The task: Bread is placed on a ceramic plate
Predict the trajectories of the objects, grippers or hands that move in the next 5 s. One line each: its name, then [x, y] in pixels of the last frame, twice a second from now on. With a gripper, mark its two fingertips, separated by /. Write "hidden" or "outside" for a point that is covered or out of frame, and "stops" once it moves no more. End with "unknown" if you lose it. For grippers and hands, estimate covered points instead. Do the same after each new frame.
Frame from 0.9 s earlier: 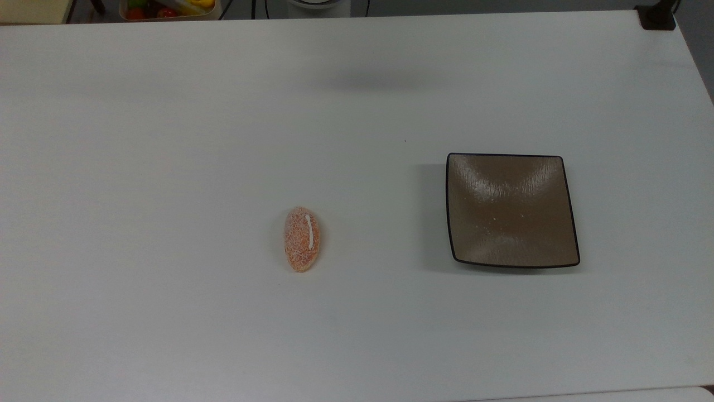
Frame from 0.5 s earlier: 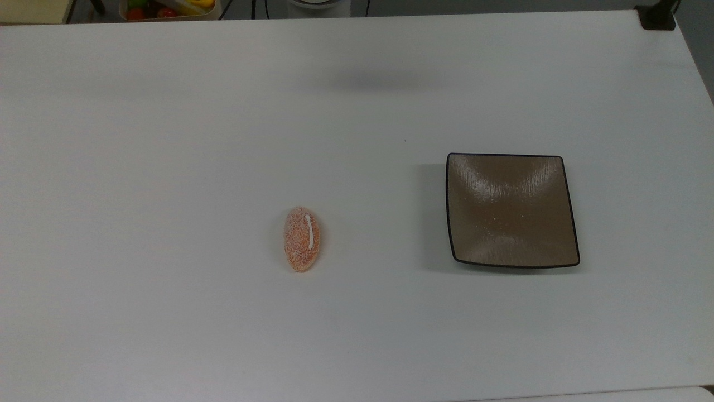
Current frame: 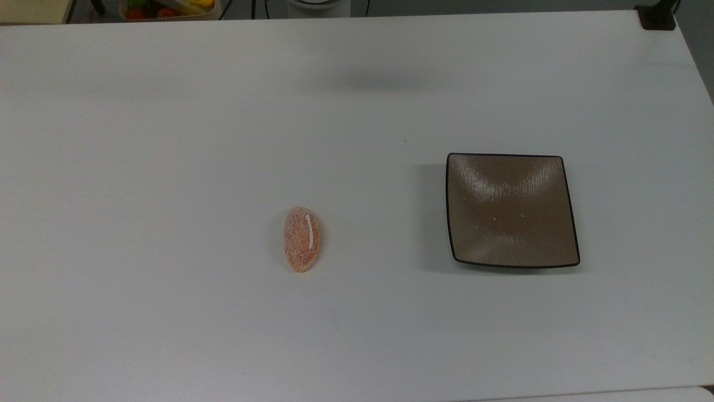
gripper: outside [266, 6]/outside [266, 25]/[327, 10] [250, 90]/[311, 79] [250, 151]/[310, 142] [255, 194]/[310, 186] [269, 210]/[321, 202] [272, 231]/[323, 229] [274, 239]/[324, 238] [283, 242]/[315, 241] [293, 245]/[304, 245]

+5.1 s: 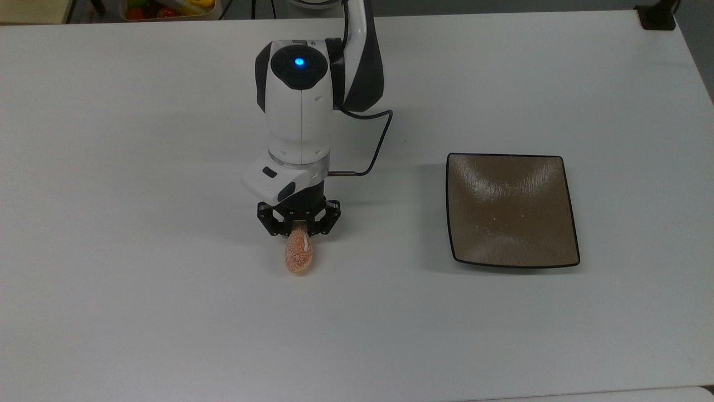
oval bread roll: [299, 242] [306, 199] [359, 148] [433, 136] [497, 167] [504, 199] [501, 212] stops
gripper: [293, 245]/[303, 245] [294, 208]/[305, 208] [344, 141]/[356, 140] [424, 139]/[435, 137] [488, 170]/[498, 168] [494, 205]/[504, 203] [487, 219]/[506, 215] [476, 218]/[519, 209] [485, 210]/[536, 198] [441, 122]/[503, 116] outside

